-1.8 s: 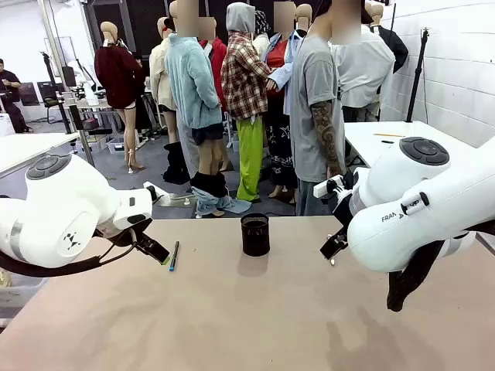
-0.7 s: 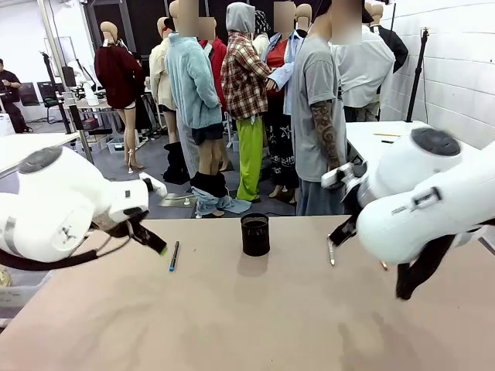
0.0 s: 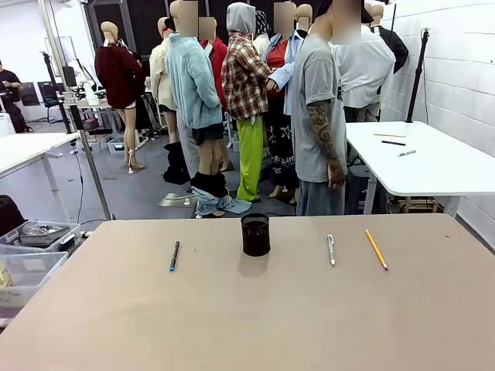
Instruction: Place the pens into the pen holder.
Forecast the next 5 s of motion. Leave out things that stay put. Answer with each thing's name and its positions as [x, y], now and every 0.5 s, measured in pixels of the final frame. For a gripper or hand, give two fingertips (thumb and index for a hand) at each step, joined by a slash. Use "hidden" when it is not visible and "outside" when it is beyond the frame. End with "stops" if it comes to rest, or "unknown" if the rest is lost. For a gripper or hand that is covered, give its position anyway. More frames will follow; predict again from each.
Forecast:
long yellow pencil: [377, 250] [377, 250] [377, 250] [377, 250] [377, 250] [377, 250] [377, 250] [377, 250] [377, 250] [377, 250] [366, 213]
grey-green pen: [406, 153] [406, 153] [406, 153] [406, 153] [370, 124] [371, 118] [370, 115] [369, 115] hidden [356, 111] hidden
hand (tattooed arm) on the left: [344, 182]/[340, 188] [386, 153]/[382, 159] [405, 146]/[405, 150] [403, 149]/[407, 151] [384, 131]/[385, 137] [373, 116]/[374, 123] [372, 114]/[373, 120] [373, 117]/[373, 124] [384, 124]/[386, 130] [386, 130]/[390, 135] outside
robot's right gripper: outside outside [447, 196]/[417, 213] [434, 206]/[406, 223] [421, 209]/[395, 225] [399, 215]/[375, 226] [389, 239]/[364, 247] [392, 246]/[368, 253] [383, 250]/[371, 253] [378, 251]/[376, 252] [374, 216]/[373, 217]

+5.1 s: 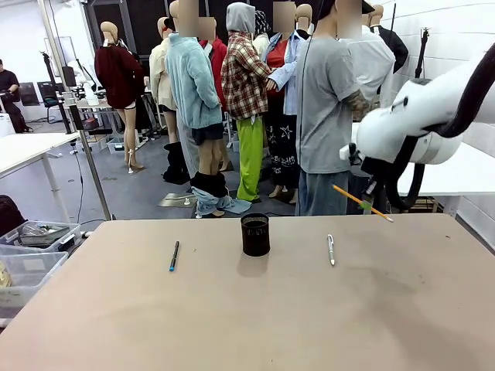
long yellow pencil: [363, 203] [299, 171] [271, 170] [253, 181] [248, 193] [249, 200] [254, 211] [251, 219] stops
short orange pencil: hidden hidden hidden hidden hidden hidden hidden hidden [356, 117] [324, 117] [266, 124]
black pen with red end: hidden hidden hidden [393, 143] hidden hidden hidden hidden [355, 118] [324, 117] [267, 126]
grey-green pen: hidden hidden hidden hidden hidden hidden hidden hidden [354, 118] [322, 118] [265, 126]
hand (tattooed arm) on the left: outside outside outside [390, 134]/[395, 138] outside outside outside [360, 115]/[364, 121] [358, 114]/[360, 120] [326, 115]/[328, 121] [270, 120]/[274, 130]
hand on the right: outside outside outside outside outside outside outside outside [361, 113]/[364, 117] [343, 140]/[347, 146] outside
robot's right gripper: [366, 206]/[365, 207] [301, 174]/[301, 175] [274, 174]/[275, 176] [253, 188]/[253, 189] [250, 196]/[251, 197] [250, 206]/[251, 207] [253, 205]/[256, 210] [283, 187]/[288, 194] [337, 185]/[336, 193] [370, 202]/[361, 208] [347, 213]/[331, 217]

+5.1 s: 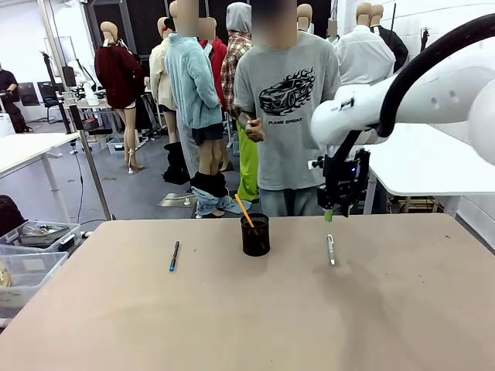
silver-white pen: [331, 250] [331, 250] [331, 250] [331, 250] [332, 249] [333, 244] [317, 221] [300, 199] [336, 188] [465, 182] [418, 181]
short orange pencil: [254, 127] [263, 120] [247, 125] [225, 133] [210, 139] [211, 140] [222, 143] [234, 147] [259, 189] [256, 230] [255, 232]
black pen with red end: [255, 129] [264, 123] [248, 128] [226, 135] [212, 141] [213, 143] [224, 150] [236, 157] [259, 198] [255, 233] [254, 235]
grey-green pen: [254, 128] [262, 122] [245, 127] [223, 134] [209, 140] [210, 142] [221, 147] [232, 151] [257, 194] [258, 233] [258, 234]
hand (tattooed arm) on the left: [258, 121]/[262, 133] [267, 113]/[270, 121] [248, 116]/[253, 123] [224, 123]/[230, 130] [209, 130]/[214, 138] [209, 131]/[216, 138] [220, 135]/[228, 142] [231, 140]/[240, 145] [260, 179]/[267, 190] [256, 193]/[272, 202] [223, 151]/[233, 157]
hand on the right: outside outside outside [311, 208]/[314, 216] [300, 212]/[305, 220] [304, 211]/[309, 219] [317, 210]/[322, 218] [329, 209]/[335, 216] [319, 207]/[323, 216] [317, 207]/[322, 216] [313, 209]/[318, 216]
robot's right gripper: [345, 217]/[328, 220] [339, 231]/[321, 235] [341, 244]/[322, 246] [342, 249]/[324, 252] [332, 250]/[327, 251] [341, 242]/[338, 243] [322, 214]/[320, 216] [299, 199]/[299, 201] [337, 186]/[338, 188] [461, 186]/[460, 189] [414, 183]/[414, 186]

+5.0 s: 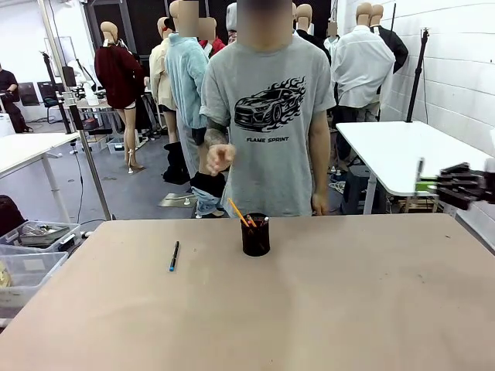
silver-white pen: [418, 181] [350, 167] [288, 162] [285, 162] [273, 172] [267, 181] [262, 190] [258, 202] [259, 226] stops
hand (tattooed arm) on the left: [223, 151]/[233, 157] [216, 212]/[214, 221] [209, 214]/[207, 223] [210, 215]/[207, 223] [220, 212]/[218, 221] [224, 212]/[222, 221] [227, 212]/[224, 221] stops
hand on the right: [313, 209]/[318, 216] [303, 210]/[308, 219] [296, 210]/[300, 218] [295, 210]/[299, 218] [301, 210]/[306, 219] [304, 210]/[308, 219] stops
robot's right gripper: [414, 183]/[414, 186] [346, 167]/[346, 170] [289, 165]/[288, 167] [284, 166]/[284, 167] [271, 175]/[272, 177] [260, 185]/[261, 187] [255, 193]/[257, 195] [257, 198]/[258, 200] [256, 202]/[260, 205] [260, 193]/[269, 202] [319, 175]/[322, 185]

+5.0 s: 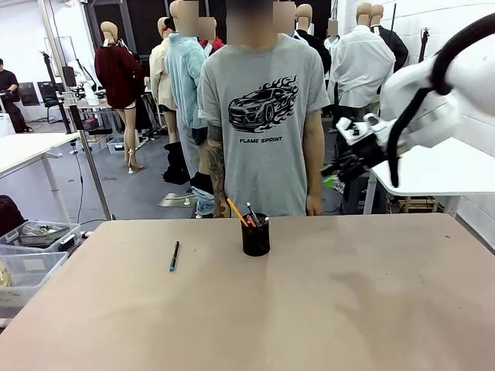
robot's left gripper: outside outside outside outside [25, 174]/outside [128, 195]/[96, 192] [120, 191]/[86, 189] [158, 218]/[127, 219] [182, 238]/[153, 239] [186, 242]/[158, 244] [188, 254]/[159, 256]
robot's right gripper: [319, 175]/[322, 185] [401, 194]/[384, 200] [487, 214]/[449, 214] outside outside stops

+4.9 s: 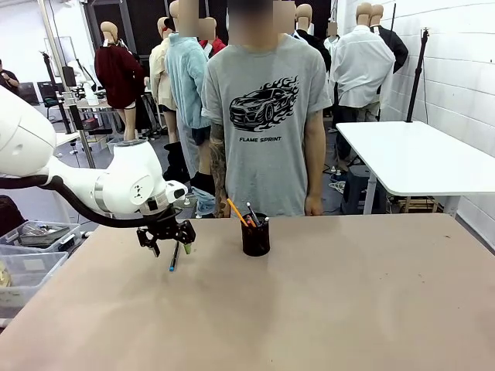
black pen with blue end: [174, 256] [174, 256] [174, 255] [174, 256] [184, 237] [201, 203] [216, 187] [230, 185] [251, 186] [252, 196] [254, 200]
robot's left gripper: [188, 252]/[159, 255] [184, 258]/[159, 260] [177, 257]/[166, 257] [175, 257]/[172, 257] [185, 238]/[182, 238] [199, 207]/[197, 207] [217, 189]/[215, 190] [232, 186]/[231, 187] [254, 186]/[253, 187] [254, 196]/[252, 195] [256, 202]/[255, 201]

